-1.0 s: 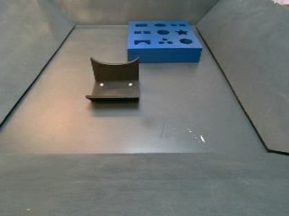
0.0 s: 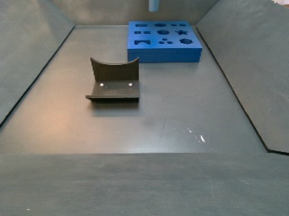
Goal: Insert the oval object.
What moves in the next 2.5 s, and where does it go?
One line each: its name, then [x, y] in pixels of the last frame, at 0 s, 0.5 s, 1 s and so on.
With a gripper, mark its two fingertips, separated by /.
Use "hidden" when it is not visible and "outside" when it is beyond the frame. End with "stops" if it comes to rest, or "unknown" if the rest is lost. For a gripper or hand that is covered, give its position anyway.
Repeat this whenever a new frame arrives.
light blue oval peg: [154, 0] [155, 6] [158, 9] [162, 11] [165, 13] [165, 15]
robot gripper: outside [158, 2]/[158, 0] [160, 4]/[159, 1] [162, 7]/[162, 4] [164, 12]/[164, 9] [163, 15]/[164, 12]

